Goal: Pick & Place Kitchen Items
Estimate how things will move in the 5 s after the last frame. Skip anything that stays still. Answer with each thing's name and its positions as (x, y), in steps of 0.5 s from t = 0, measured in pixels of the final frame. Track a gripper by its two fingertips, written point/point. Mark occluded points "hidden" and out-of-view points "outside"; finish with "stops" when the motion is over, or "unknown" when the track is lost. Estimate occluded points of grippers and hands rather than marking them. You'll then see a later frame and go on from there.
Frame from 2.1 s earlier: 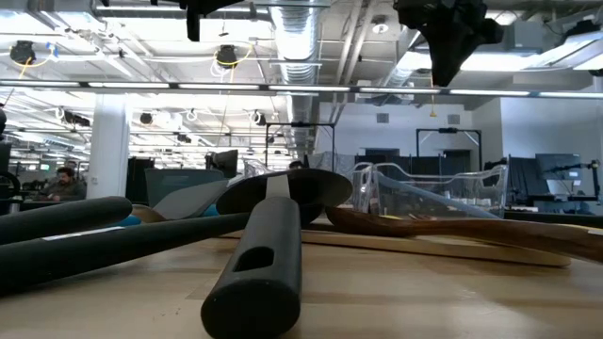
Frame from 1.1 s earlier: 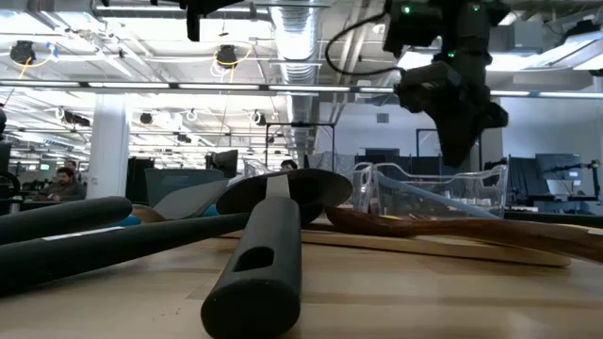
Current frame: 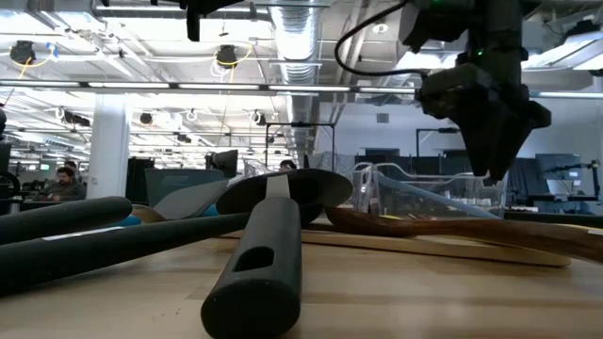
robot's right gripper: (479, 178)/(495, 182) (483, 177)/(500, 182) (483, 177)/(500, 182) (475, 177)/(491, 181) (457, 176)/(474, 180) (469, 210)/(485, 211) (469, 212)/(486, 213) (469, 211)/(485, 212) (466, 218)/(480, 218) (477, 249)/(489, 245) (474, 244)/(482, 242)

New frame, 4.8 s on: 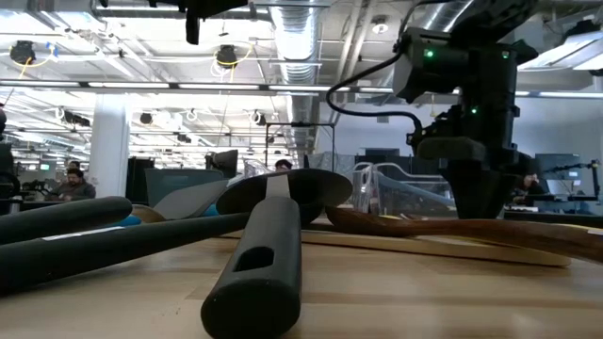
brown wooden spoon: hidden hidden hidden hidden hidden (443, 140) (422, 122) (403, 128) (411, 149) (419, 169) (425, 187)
robot's right gripper: (472, 244)/(484, 241) (476, 243)/(481, 242) (482, 244)/(483, 244) (478, 228)/(479, 228) (445, 180)/(445, 181) (422, 129)/(423, 129) (408, 98)/(409, 98) (394, 126)/(395, 125) (389, 154)/(390, 153) (402, 162)/(402, 161) (416, 185)/(417, 185)

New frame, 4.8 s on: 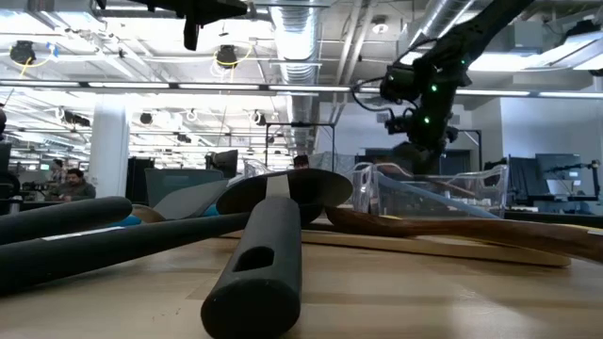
brown wooden spoon: (424, 182) (426, 194) (428, 206) (430, 216) stops
robot's left gripper: (248, 10)/(248, 10) (248, 10)/(248, 10) (248, 10)/(248, 10) (248, 11)/(248, 10) (248, 7)/(248, 7) outside outside outside outside outside outside
robot's right gripper: (416, 180)/(416, 180) (416, 185)/(417, 185) (413, 180)/(417, 177) (376, 125)/(380, 124) (373, 87)/(373, 87) (380, 47)/(380, 48) (392, 20)/(392, 20) (401, 2)/(401, 2) outside outside outside

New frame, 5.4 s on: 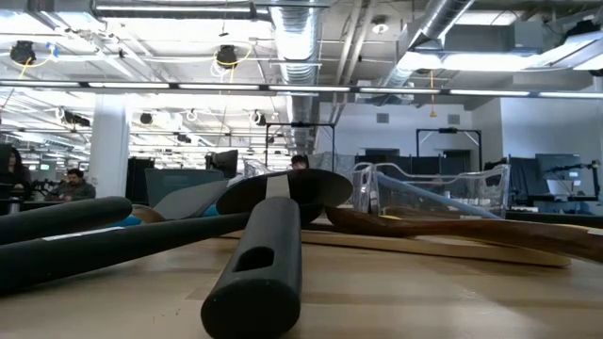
robot's left gripper: outside outside outside outside outside outside (351, 144)/(351, 144) (310, 105)/(310, 104) (279, 98)/(280, 98) (264, 118)/(265, 118) (255, 147)/(278, 142)

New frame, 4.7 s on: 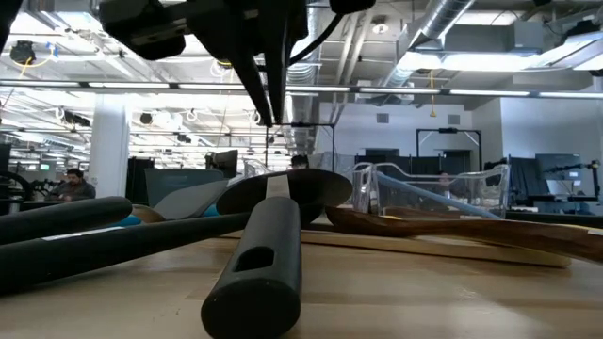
black serving spoon with metal neck: (270, 241) (270, 241) (270, 241) (272, 243) (277, 244) (282, 245) (297, 223) (325, 167) (352, 112) (328, 62) (290, 13)
long black plastic spoon with white label: (127, 243) (127, 243) (127, 243) (129, 229) (131, 218) (133, 210) (135, 205) (137, 206) stops
robot's left gripper: (267, 126)/(269, 125) (256, 150)/(291, 143) (270, 156)/(321, 142) (263, 182)/(317, 167) (264, 221)/(314, 205) (277, 222)/(312, 211) (292, 218)/(308, 212) (299, 213)/(312, 209) (325, 152)/(336, 145) outside outside

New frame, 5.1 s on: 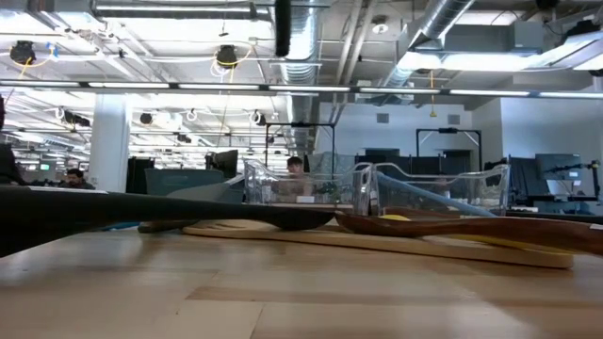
black serving spoon with metal neck: (283, 4) (292, 50) (301, 96) (311, 142) (304, 163) (303, 173) (305, 180) stops
robot's left gripper: outside (274, 37)/(277, 37) (309, 84)/(312, 85) (314, 137)/(316, 138) (305, 160)/(307, 161) (304, 165)/(306, 166) (306, 164)/(311, 166) (307, 164)/(312, 165) (309, 132)/(314, 132) (307, 45)/(312, 42) outside

